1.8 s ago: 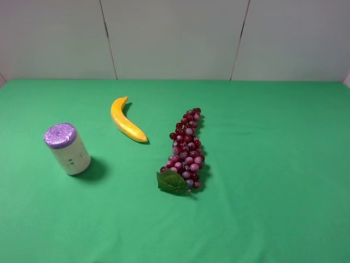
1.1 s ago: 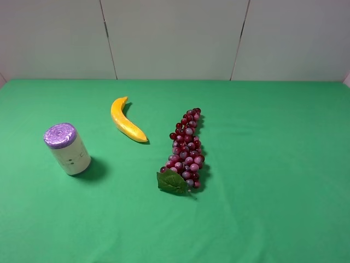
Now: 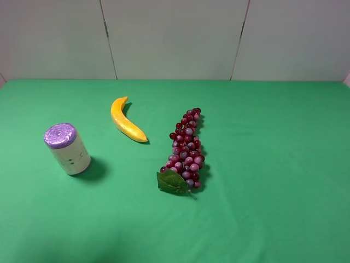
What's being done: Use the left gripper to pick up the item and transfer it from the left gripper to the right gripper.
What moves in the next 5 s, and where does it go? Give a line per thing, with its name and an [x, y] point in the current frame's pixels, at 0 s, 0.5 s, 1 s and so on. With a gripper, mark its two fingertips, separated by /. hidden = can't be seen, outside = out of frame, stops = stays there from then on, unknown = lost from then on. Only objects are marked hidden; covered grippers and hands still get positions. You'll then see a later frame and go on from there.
purple bag roll with white label: [67, 149] [67, 149] [67, 149] [67, 149] [67, 149] [67, 149] [67, 149] [65, 147] [61, 130] [57, 112] [74, 100]
left gripper: outside outside [67, 136]/[16, 131] [78, 151]/[31, 145] [83, 156]/[39, 148] [82, 153]/[46, 146] [78, 152]/[49, 147] [76, 150]/[49, 146] [73, 132]/[43, 127] [70, 112]/[37, 107] [86, 97]/[55, 98]

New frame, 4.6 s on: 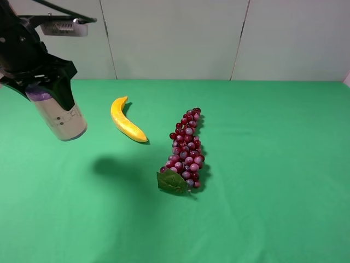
purple bag roll with white label: [56, 108] [82, 97] [108, 86] [131, 68] [137, 64] [149, 46] [164, 24] [196, 24] [228, 24] [259, 24] [258, 29]
left gripper: [69, 110]/[36, 104] [93, 92]/[63, 96] [116, 74]/[90, 88] [137, 51]/[115, 75] [142, 44]/[120, 71] [150, 24]/[133, 59] [165, 0]/[148, 42] [193, 0]/[174, 43] [222, 0]/[200, 45] [249, 0]/[225, 46] [252, 0]/[225, 50]
right gripper: outside outside outside outside [334, 88]/[339, 85] [293, 64]/[299, 63] [269, 53]/[276, 53] [265, 48]/[273, 48] [260, 43]/[269, 44] [256, 38]/[266, 39] [252, 39]/[262, 40]

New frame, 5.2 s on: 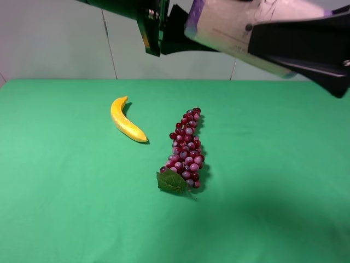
purple bag roll with white label: [257, 31] [249, 51] [242, 66] [242, 65] [242, 65] [243, 64] [244, 64] [245, 64] [246, 66] [248, 77] [249, 79]
left gripper: [253, 0]/[224, 52] [250, 22]/[223, 69] [247, 39]/[221, 81] [247, 32]/[217, 79] [244, 21]/[209, 77] [238, 11]/[199, 76] [159, 30]/[122, 83] [79, 49]/[46, 89] [5, 81]/[0, 107] outside outside
right gripper: [250, 39]/[260, 41] [235, 59]/[247, 56] [224, 74]/[236, 69] [225, 74]/[235, 69] [225, 75]/[235, 70] [225, 76]/[236, 70] [226, 75]/[236, 69] [227, 74]/[237, 68] [227, 76]/[237, 70] [229, 85]/[239, 79] [230, 86]/[240, 80]

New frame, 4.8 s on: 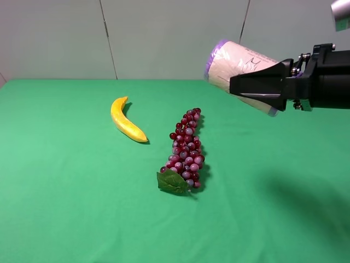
purple bag roll with white label: [248, 77] [250, 80] [257, 91] [266, 104] [274, 117] [276, 124] [276, 129] [276, 133] [279, 147] stops
right gripper: [230, 85]/[240, 79] [231, 88]/[241, 81] [239, 98]/[249, 90] [248, 110]/[258, 100] [257, 122]/[268, 110] [259, 128]/[270, 116] [258, 132]/[270, 120] [258, 136]/[270, 124] [254, 137]/[263, 123] [254, 132]/[263, 117] [264, 103]/[282, 88]

